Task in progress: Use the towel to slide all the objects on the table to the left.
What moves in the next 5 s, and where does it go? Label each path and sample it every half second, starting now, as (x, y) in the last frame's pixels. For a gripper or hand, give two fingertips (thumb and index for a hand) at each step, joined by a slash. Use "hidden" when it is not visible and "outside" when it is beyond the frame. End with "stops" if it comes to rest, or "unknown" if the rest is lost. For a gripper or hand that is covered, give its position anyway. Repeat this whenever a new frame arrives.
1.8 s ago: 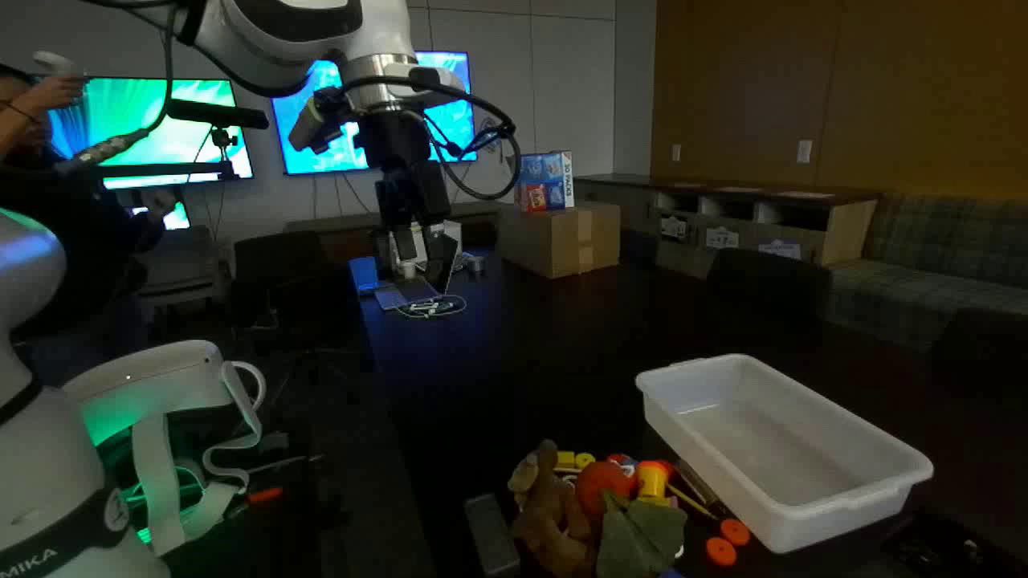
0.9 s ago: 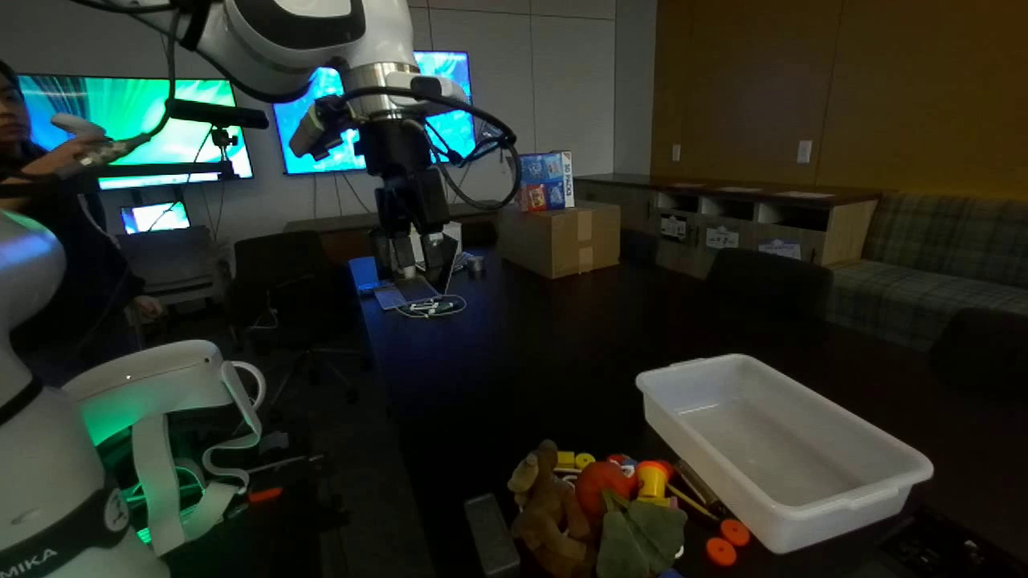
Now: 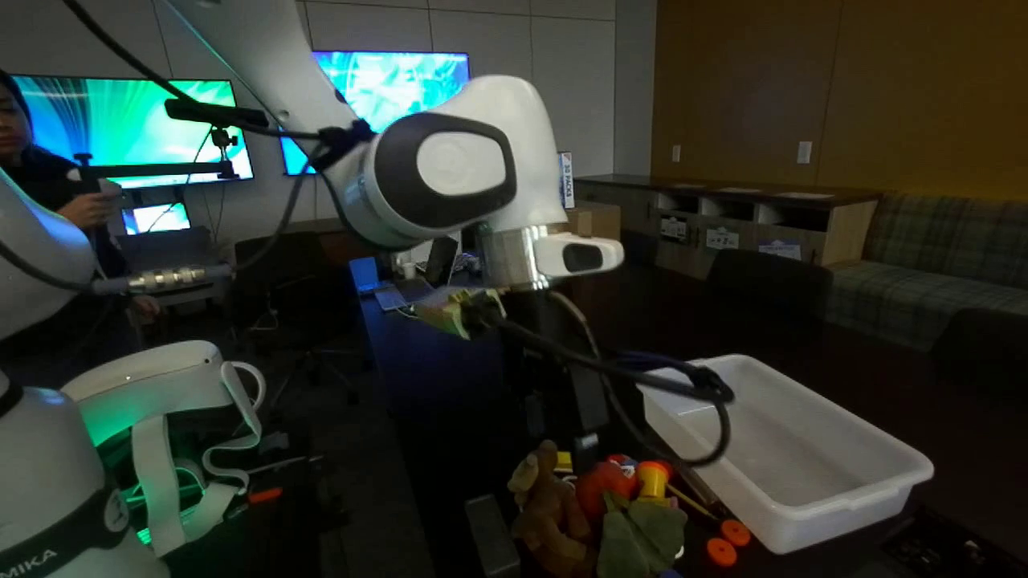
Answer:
hand on the left: (103, 193)/(116, 202) (106, 230)/(122, 239) outside outside outside outside outside outside outside outside outside
gripper: (589, 467)/(541, 436) outside/(610, 546) outside outside outside outside outside outside outside outside outside

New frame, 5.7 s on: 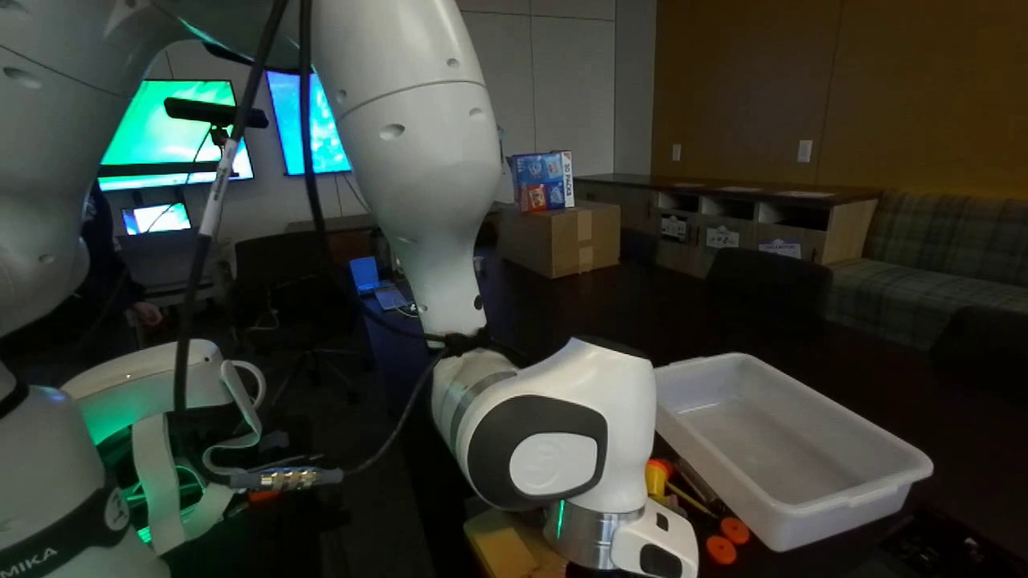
white towel: hidden hidden (500, 575) (467, 523) (458, 456) (467, 414) (493, 411) (600, 466) (720, 529) hidden hidden
brown plush toy: hidden hidden (557, 478) (559, 456) stops
green plush toy: hidden hidden (620, 514) (607, 501) stops
gray rectangular block: (491, 533) (474, 512) (457, 491) (443, 472) hidden hidden (456, 408) stops
yellow pencil: (687, 499) (687, 499) (687, 499) (677, 496) (668, 488) (668, 488) (668, 488) hidden hidden hidden hidden
hand on the left: outside outside (178, 217)/(193, 225) (208, 214)/(221, 222) (223, 199)/(238, 206) (178, 175)/(191, 183) outside outside (92, 196)/(108, 204) (108, 224)/(120, 232) outside
gripper: outside outside (515, 574)/(502, 564) (484, 492)/(477, 485) (482, 433)/(479, 427) (474, 388)/(470, 382) (500, 381)/(492, 374) (572, 416)/(560, 405) (711, 474)/(693, 460) outside outside

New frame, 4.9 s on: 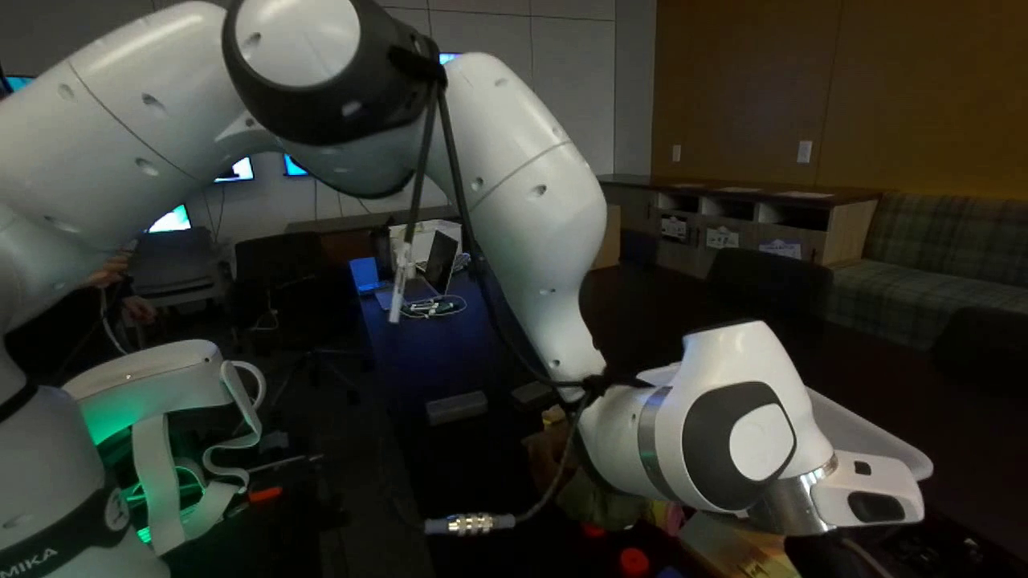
white towel: hidden hidden hidden (769, 576) (732, 571) (626, 546) (544, 477) (516, 435) (514, 418) (536, 426) (574, 481)
brown plush toy: (557, 451) (557, 451) (557, 451) (557, 451) (557, 450) (547, 442) (508, 411) (486, 388) (477, 379) stops
green plush toy: (601, 496) (601, 496) (601, 496) (601, 496) (599, 490) (582, 461) (534, 411) (509, 386) stops
red plush ball: hidden hidden hidden (609, 451) (609, 451) hidden (551, 400) hidden hidden (511, 363) (511, 363)
yellow tub with orange lid: hidden hidden (649, 475) (649, 475) hidden (641, 456) (610, 420) (609, 417) (605, 418) (604, 419) hidden
gray rectangular block: (456, 408) (456, 408) (456, 408) (456, 408) (456, 408) (456, 408) (452, 406) (441, 399) stops
gray rectangular block: (540, 389) (540, 389) (540, 389) (540, 389) (540, 389) (536, 386) (522, 376) hidden hidden hidden hidden
blue sponge: (671, 576) (671, 576) (654, 575) (627, 573) (596, 564) (528, 530) (467, 475) (441, 448) (435, 440) stops
red disc: (634, 562) (634, 562) (622, 553) (610, 544) (604, 538) (586, 523) hidden hidden hidden hidden (487, 416)
red disc: (593, 527) (593, 527) (593, 527) (593, 527) (591, 522) (585, 509) hidden hidden hidden hidden (498, 408)
yellow tub with pink lid: (663, 514) hidden (663, 514) (662, 513) (660, 512) hidden hidden (566, 397) (557, 384) hidden (559, 384)
hand on the left: (124, 252)/(132, 260) outside outside outside outside (206, 223)/(220, 231) (227, 220)/(241, 227) (230, 209)/(242, 215) (217, 191)/(226, 196) outside outside
hand on the right: (153, 307)/(153, 320) (178, 299)/(180, 311) (198, 295)/(199, 307) (202, 296)/(203, 307) (206, 292)/(207, 303) (210, 284)/(210, 295) (207, 278)/(209, 289) outside (210, 278)/(213, 290) (209, 287)/(210, 299) (204, 293)/(204, 306)
gripper: outside outside outside outside outside (616, 524)/(608, 517) (551, 455)/(547, 448) (521, 417)/(518, 410) (530, 396)/(527, 389) (569, 397)/(563, 388) (598, 447)/(588, 433)

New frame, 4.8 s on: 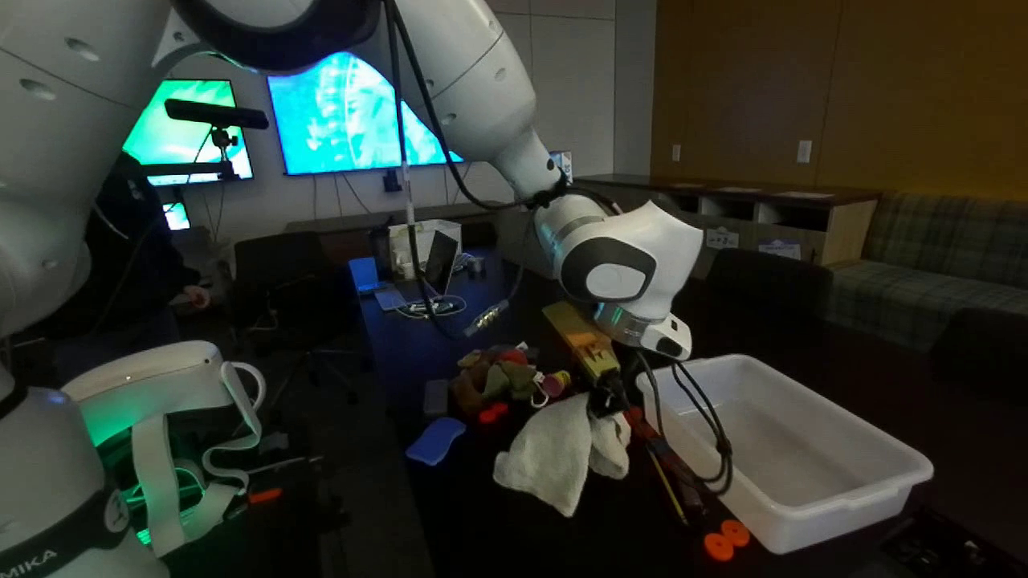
white towel: (561, 451) (594, 526) (645, 568) (683, 576) (681, 572) (666, 550) (624, 499) (584, 446) (548, 413) (574, 380) (609, 356)
yellow tub with orange lid: hidden (604, 450) (608, 435) (608, 425) (610, 439) (607, 423) (603, 429) (569, 405) (524, 392) stops
orange disc: (734, 531) (734, 531) hidden hidden hidden hidden hidden hidden (620, 401) stops
yellow tub with pink lid: (557, 384) (560, 385) (561, 385) (561, 385) (561, 385) (561, 385) (560, 385) (557, 384) hidden hidden (543, 364)
yellow pencil: (667, 483) hidden hidden hidden hidden hidden hidden hidden hidden hidden (556, 371)
red toy strawberry: (631, 416) hidden hidden (628, 414) (628, 414) (628, 414) hidden (628, 389) (623, 379) stops
hand on the left: outside outside (124, 211)/(140, 221) (148, 239)/(164, 249) (169, 238)/(184, 246) (196, 234)/(209, 242) (223, 230)/(236, 236) (256, 220)/(267, 227) (260, 202)/(271, 209) (247, 177)/(259, 183) (236, 156)/(247, 161)
hand on the right: (206, 292)/(206, 305) (203, 294)/(203, 307) (195, 294)/(196, 307) (186, 296)/(188, 308) (186, 297)/(188, 308) (187, 295)/(188, 306) (189, 291)/(191, 302) (197, 293)/(200, 304) (214, 284)/(217, 295) (224, 280)/(226, 291) (234, 276)/(235, 287)
gripper: (587, 422)/(578, 410) (617, 489)/(607, 470) (692, 555)/(680, 534) outside outside (718, 540)/(709, 527) (665, 482)/(657, 472) (611, 431)/(604, 424) (567, 394)/(561, 389) (569, 367)/(563, 362) (627, 311)/(620, 307)

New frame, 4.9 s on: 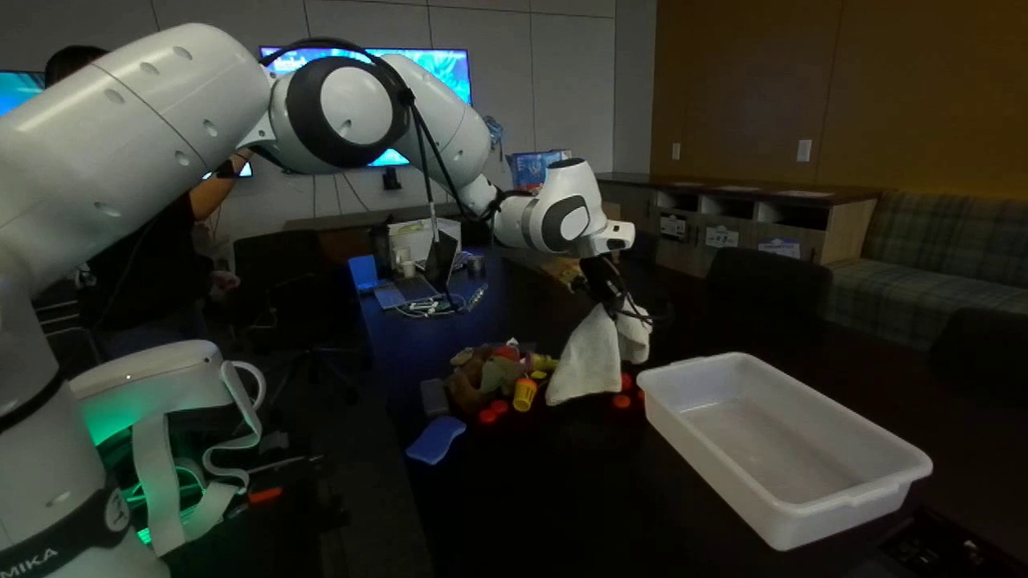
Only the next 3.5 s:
white towel: (598, 352) (687, 381) (777, 411) (784, 438) stops
hand on the right: (233, 276)/(234, 287) (239, 277)/(239, 288) (244, 278)/(244, 289) (248, 276)/(248, 287) (236, 278)/(236, 289) (223, 281)/(222, 293) (210, 285)/(208, 297) (201, 287)/(199, 300)
gripper: (616, 320)/(609, 315) (713, 273)/(704, 268) (787, 300)/(767, 291) (792, 302)/(751, 292) (777, 287)/(728, 282) (733, 291)/(685, 283) (691, 320)/(642, 304) (694, 392)/(629, 359)

